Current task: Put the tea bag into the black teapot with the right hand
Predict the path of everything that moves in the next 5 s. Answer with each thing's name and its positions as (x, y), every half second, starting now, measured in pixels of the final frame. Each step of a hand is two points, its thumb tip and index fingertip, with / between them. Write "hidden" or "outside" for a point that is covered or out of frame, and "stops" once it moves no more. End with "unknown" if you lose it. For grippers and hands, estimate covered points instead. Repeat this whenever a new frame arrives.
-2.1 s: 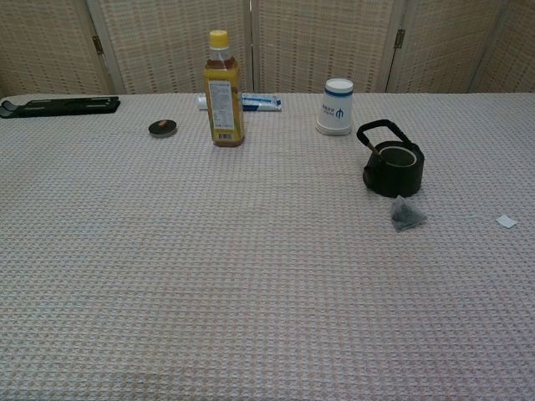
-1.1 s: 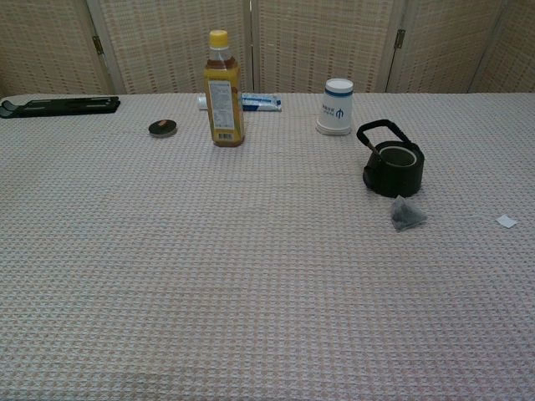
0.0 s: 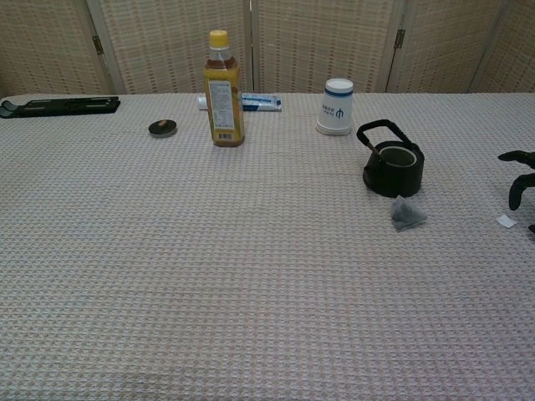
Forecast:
pyramid tea bag: (407, 214) (407, 214) (407, 214) (407, 214) (407, 214) (407, 210) (398, 181) (371, 135) (379, 140) (388, 142) (409, 144)
right robot hand: (530, 227)/(513, 208) (515, 228)/(500, 210) (510, 229)/(499, 214) (511, 222)/(506, 210) (513, 202)/(511, 191) (487, 156)/(485, 144) (447, 86)/(445, 74) (424, 32)/(424, 19) (427, 39)/(427, 27) (437, 40)/(437, 28) (447, 40)/(447, 29)

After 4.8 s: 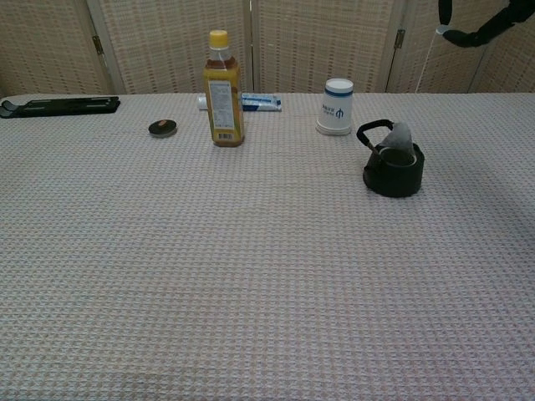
pyramid tea bag: (398, 141) (425, 147) (390, 150) (398, 157) (398, 157) (398, 157) (398, 157) (398, 157) (397, 158) (395, 160) (394, 161)
right robot hand: (445, 34)/(445, 23) (451, 48)/(451, 38) (441, 55)/(441, 46) (448, 82)/(446, 73) (453, 106)/(421, 57) (511, 105)/(441, 72) (506, 129)/(441, 128) (488, 139)/(429, 138) (469, 149)/(413, 148) (456, 158)/(404, 156) (446, 166)/(398, 158)

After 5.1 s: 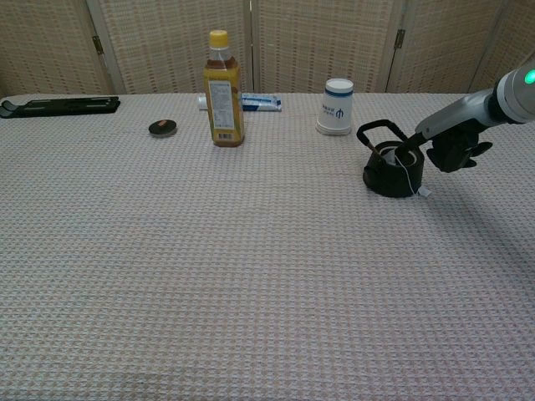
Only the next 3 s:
right robot hand: (444, 168)/(397, 159) (458, 147)/(402, 144) (444, 155)/(392, 154) (442, 166)/(392, 162) (461, 134)/(403, 125) outside outside

